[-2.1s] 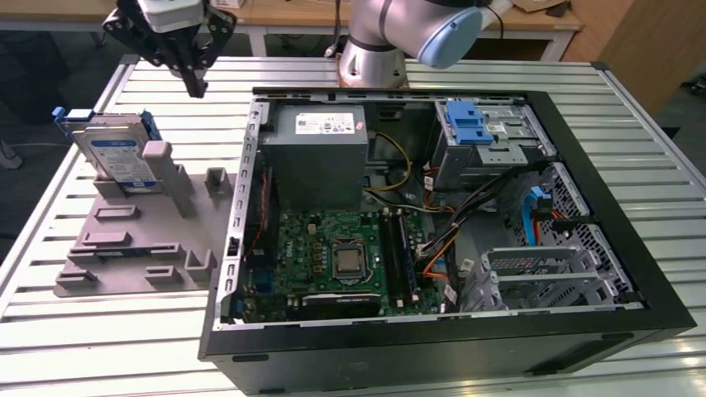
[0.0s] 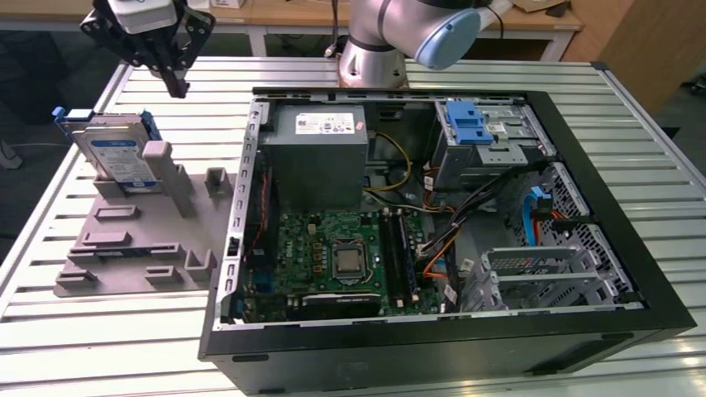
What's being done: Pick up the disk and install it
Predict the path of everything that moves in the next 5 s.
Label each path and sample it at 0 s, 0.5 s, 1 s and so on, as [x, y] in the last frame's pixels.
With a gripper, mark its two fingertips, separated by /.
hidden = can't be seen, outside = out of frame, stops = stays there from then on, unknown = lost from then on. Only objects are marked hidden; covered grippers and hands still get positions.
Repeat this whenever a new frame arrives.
gripper: [185, 98]/[185, 98] [179, 98]/[178, 98] [172, 98]/[171, 98] [172, 98]/[171, 98] [171, 98]/[171, 98] [169, 97]/[168, 97] [151, 96]/[151, 96] [137, 98]/[136, 98] [126, 99]/[126, 99] [108, 100]/[108, 100] [92, 100]/[92, 100]

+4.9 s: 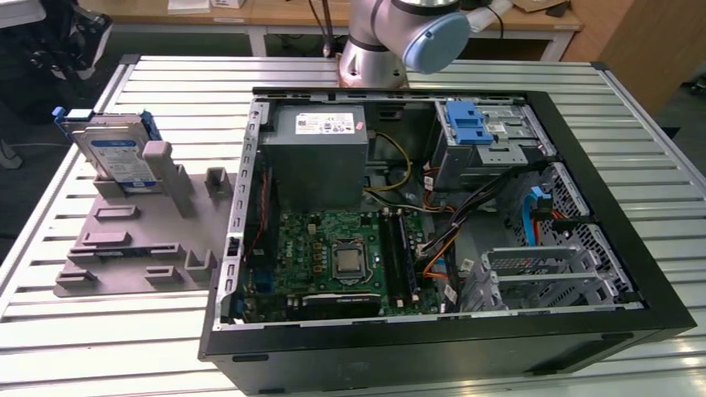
gripper: [95, 100]/[94, 100] [88, 99]/[88, 99] [84, 100]/[83, 100] stops

